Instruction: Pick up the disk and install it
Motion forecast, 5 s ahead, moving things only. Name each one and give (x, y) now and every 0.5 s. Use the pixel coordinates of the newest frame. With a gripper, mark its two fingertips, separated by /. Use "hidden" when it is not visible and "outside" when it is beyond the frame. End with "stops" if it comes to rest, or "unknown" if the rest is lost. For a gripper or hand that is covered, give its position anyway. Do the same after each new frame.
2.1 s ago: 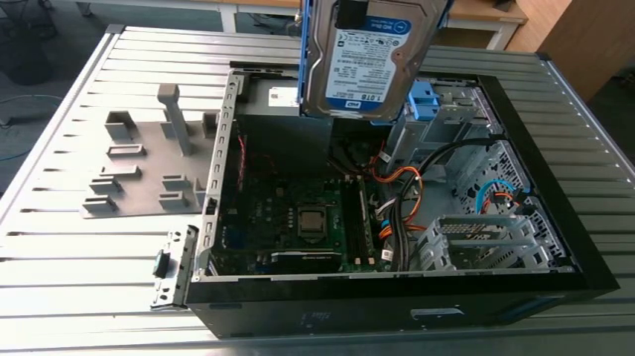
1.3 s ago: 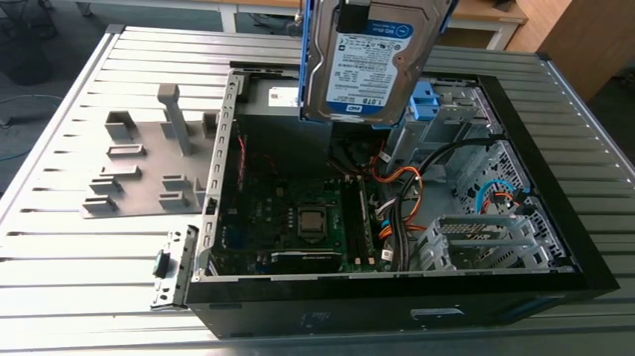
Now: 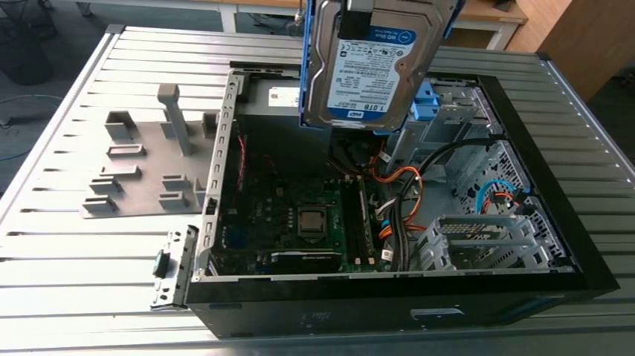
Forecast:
hard disk in blue caddy: (370, 53) (372, 56) (373, 60) (374, 63) (375, 66) (377, 69) (378, 73) (382, 79) (386, 87) (392, 93) (399, 100)
gripper: (349, 16)/(351, 35) (350, 18)/(351, 37) (351, 21)/(352, 40) (351, 23)/(353, 43) (352, 26)/(354, 46) (353, 29)/(354, 50) (354, 32)/(355, 53) (354, 37)/(356, 59) (358, 46)/(360, 69) (368, 60)/(370, 83) (376, 70)/(379, 93)

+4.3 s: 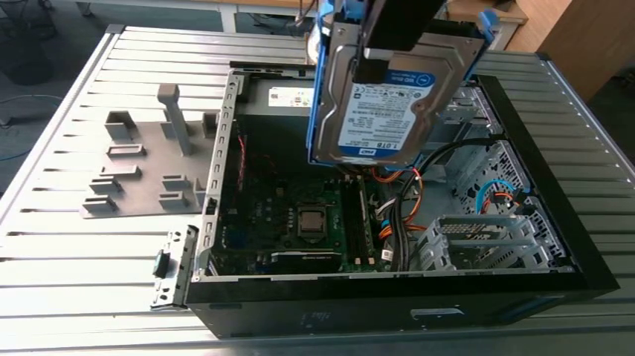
hard disk in blue caddy: (389, 91) (396, 97) (403, 103) (410, 110) (413, 113) (415, 117) (417, 121) (418, 125) (420, 130) (426, 135) (434, 140)
gripper: (363, 54)/(365, 77) (374, 67)/(377, 90) (380, 75)/(383, 98) (386, 81)/(389, 104) (388, 84)/(392, 107) (389, 87)/(393, 111) (390, 91)/(394, 116) (391, 95)/(395, 120) (393, 100)/(397, 125) (396, 106)/(400, 131) (407, 111)/(412, 138)

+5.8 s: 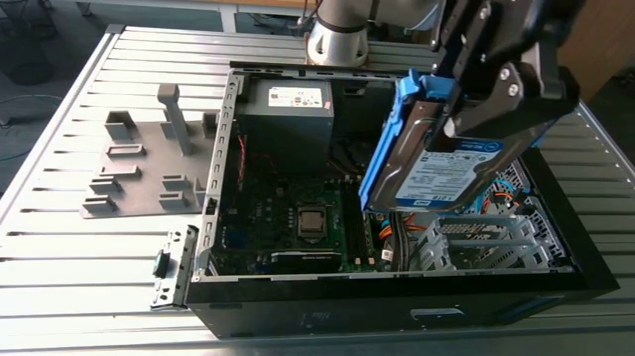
hard disk in blue caddy: (455, 147) (469, 152) (481, 156) (489, 160) (498, 164) (504, 169) (510, 175) (517, 179) (525, 183) (532, 187) (536, 193)
gripper: (430, 118)/(436, 145) (445, 122)/(452, 148) (459, 126)/(467, 152) (471, 130)/(480, 156) (480, 135)/(489, 162) (486, 142)/(496, 169) (494, 147)/(504, 175) (503, 152)/(513, 180) (511, 155)/(522, 184) (523, 159)/(535, 187) (531, 164)/(543, 192)

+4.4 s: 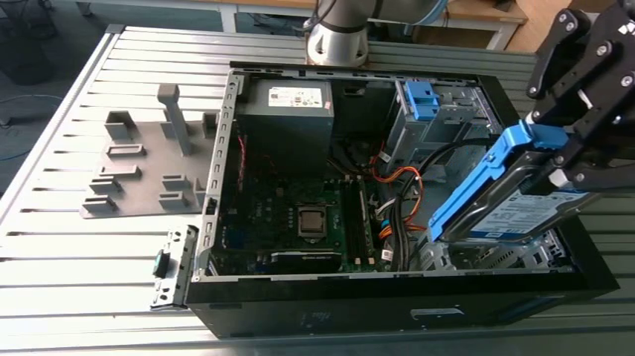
gripper: (520, 158)/(532, 187) (531, 163)/(543, 191) (530, 168)/(544, 196) (540, 164)/(554, 192) (540, 161)/(554, 188) (536, 156)/(549, 182) (536, 156)/(549, 182) (536, 156)/(549, 182) (536, 156)/(549, 182) (533, 156)/(545, 181) (530, 156)/(542, 180)

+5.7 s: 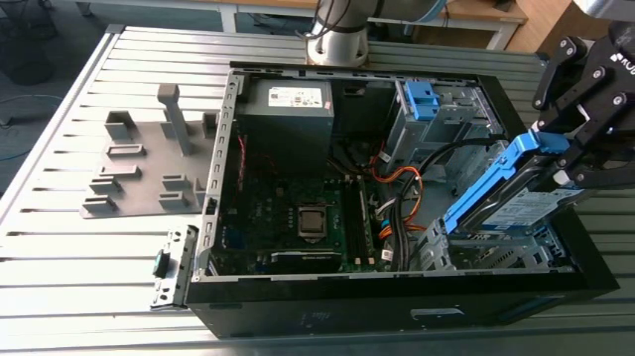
hard disk in blue caddy: (527, 187) (523, 190) (519, 194) (514, 198) (512, 200) (499, 213) (466, 247) stops
gripper: (527, 160)/(538, 185) (523, 164)/(534, 189) (518, 170)/(528, 194) (513, 174)/(523, 198) (513, 175)/(523, 199) (513, 174)/(523, 199) (512, 171)/(525, 202) (514, 178)/(521, 196) (517, 186)/(518, 188) stops

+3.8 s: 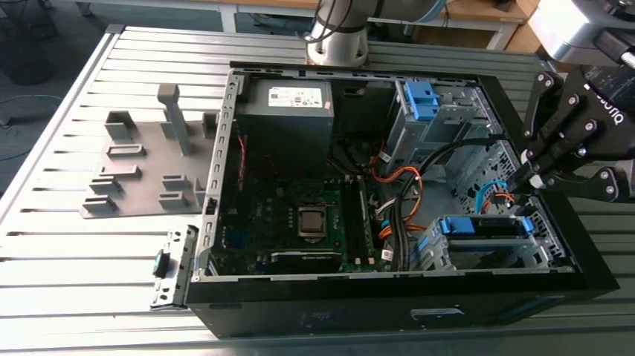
gripper: (516, 183)/(519, 191) (517, 187)/(517, 187) (517, 187)/(517, 187) (515, 190)/(515, 190) (517, 195)/(517, 195) (518, 199)/(519, 200) (519, 202)/(519, 202) (519, 202)/(519, 202) (521, 202)/(521, 202) (524, 202)/(524, 202) (530, 202)/(530, 203)

